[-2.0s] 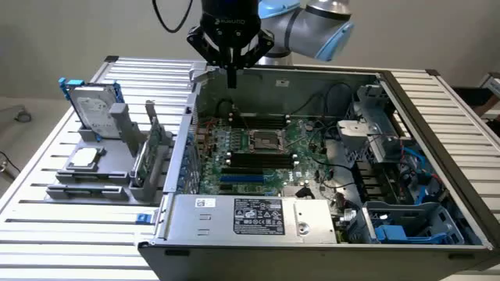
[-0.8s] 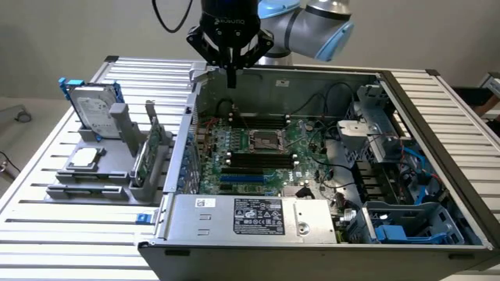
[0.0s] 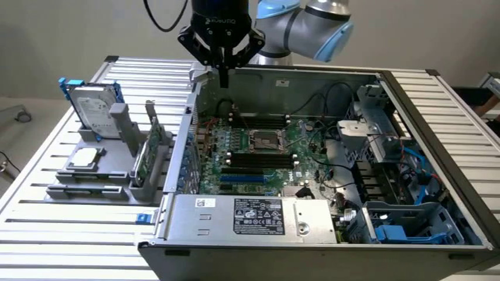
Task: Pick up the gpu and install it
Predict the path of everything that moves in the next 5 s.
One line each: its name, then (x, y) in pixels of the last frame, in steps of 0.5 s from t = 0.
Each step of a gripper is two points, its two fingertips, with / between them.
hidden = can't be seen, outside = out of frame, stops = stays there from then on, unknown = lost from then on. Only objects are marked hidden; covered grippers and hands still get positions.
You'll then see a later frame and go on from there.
gripper: (225, 84)/(225, 84) (216, 84)/(216, 84) (204, 84)/(204, 84) (191, 86)/(190, 86) (178, 88)/(178, 88) (166, 91)/(166, 91) (155, 93)/(155, 93) (146, 97)/(146, 97) (137, 100)/(137, 100) stops

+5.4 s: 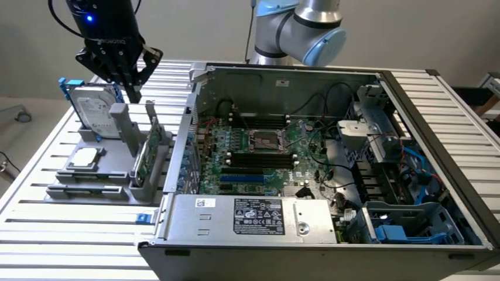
gripper: (136, 101)/(136, 101) (139, 101)/(134, 101) (144, 103)/(129, 102) (145, 107)/(130, 106) (148, 110)/(129, 110) (148, 114)/(129, 114) (147, 118)/(128, 118) (147, 122)/(128, 122) (146, 126)/(128, 126) stops

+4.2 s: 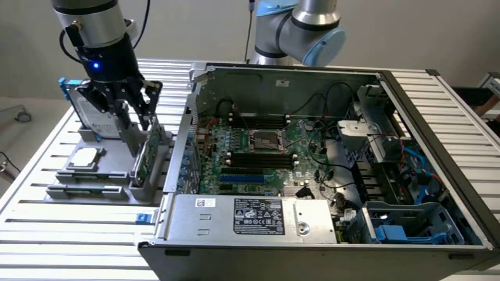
gripper: (146, 127)/(128, 127) (146, 129)/(128, 129) (146, 130)/(128, 129) (147, 132)/(129, 131) (148, 135)/(130, 134) (149, 138)/(132, 138) (150, 142)/(133, 141) (151, 146)/(133, 145) (152, 148)/(135, 148) stops

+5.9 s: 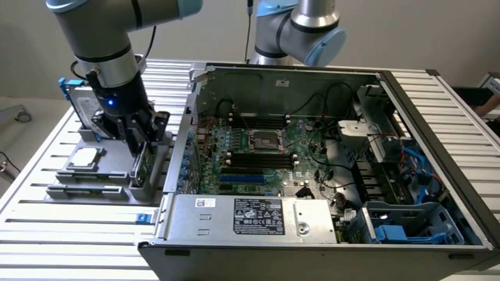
green graphics card: (148, 151) (148, 151) (148, 151) (147, 152) (147, 153) (147, 153) (146, 151) (144, 147) (142, 143) (141, 140) (139, 133)
gripper: (154, 152)/(137, 151) (154, 152)/(138, 152) (151, 153)/(141, 152) (150, 153)/(142, 152) (151, 153)/(143, 152) (151, 153)/(143, 152) (151, 152)/(143, 152) (151, 151)/(142, 151) (148, 145)/(140, 144) (146, 137)/(137, 136) (143, 128)/(134, 128)

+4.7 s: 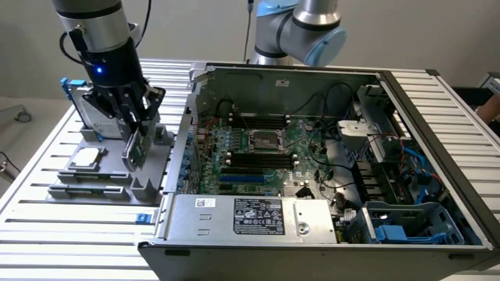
green graphics card: (140, 138) (138, 130) (136, 121) (134, 113) (137, 103) (142, 96) (151, 91) (162, 91) (176, 91) (189, 91) (205, 92)
gripper: (144, 133)/(136, 133) (141, 125)/(132, 125) (139, 115)/(129, 115) (138, 106)/(128, 105) (141, 96)/(131, 95) (146, 86)/(136, 85) (155, 79)/(144, 79) (169, 79)/(157, 78) (182, 79)/(171, 79) (197, 80)/(185, 79) (212, 80)/(200, 79)

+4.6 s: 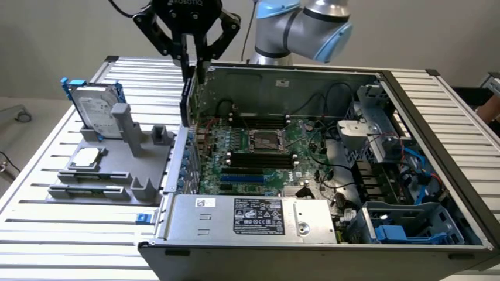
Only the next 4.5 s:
green graphics card: (192, 91) (208, 92) (223, 93) (238, 93) (254, 96) (261, 98) stops
gripper: (200, 80)/(188, 79) (215, 80)/(203, 79) (229, 81)/(218, 80) (244, 83)/(233, 82) (258, 86)/(247, 86) (266, 89)/(256, 88) stops

